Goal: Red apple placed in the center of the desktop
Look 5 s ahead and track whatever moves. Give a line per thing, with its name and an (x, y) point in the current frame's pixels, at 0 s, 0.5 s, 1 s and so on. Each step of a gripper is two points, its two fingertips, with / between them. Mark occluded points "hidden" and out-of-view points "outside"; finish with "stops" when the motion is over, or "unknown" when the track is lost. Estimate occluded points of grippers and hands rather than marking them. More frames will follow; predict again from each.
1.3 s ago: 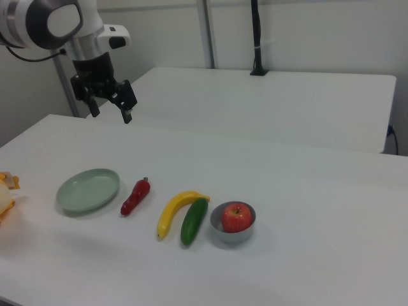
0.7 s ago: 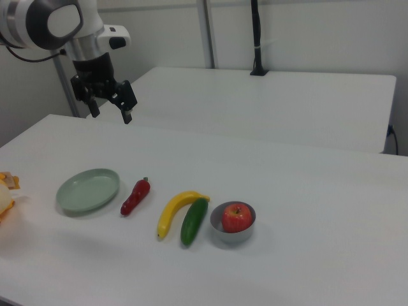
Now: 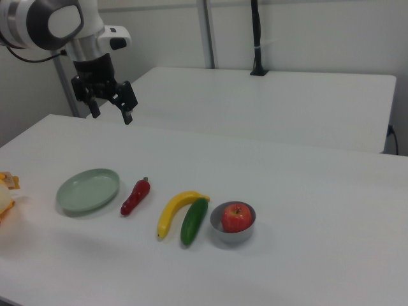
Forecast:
red apple: (237, 219) (237, 219) (237, 219) (237, 219) (237, 219) (237, 219) (237, 219) (237, 219) (238, 219) (236, 210) (235, 202)
gripper: (129, 123)/(100, 117) (135, 126)/(103, 122) (171, 125)/(140, 123) (215, 146)/(182, 147) (230, 175)/(197, 176) (250, 197)/(217, 199) (254, 213)/(221, 216) (252, 218)/(227, 221) (251, 218)/(227, 221) (251, 216)/(227, 219) (249, 204)/(225, 207)

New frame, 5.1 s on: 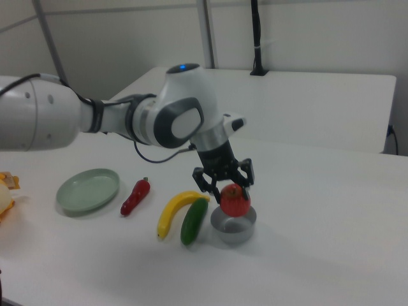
red apple: (235, 200) (204, 178) (173, 157) (140, 165) (141, 182) (145, 194) (150, 197) stops
gripper: (247, 198)/(222, 202) (220, 168)/(195, 171) (184, 155)/(159, 157) (152, 162)/(128, 162) (146, 183)/(124, 184) (157, 195)/(136, 195) (161, 198)/(139, 198) (160, 169)/(131, 169) (132, 121)/(102, 119) (114, 118)/(86, 111) (124, 119)/(97, 112)

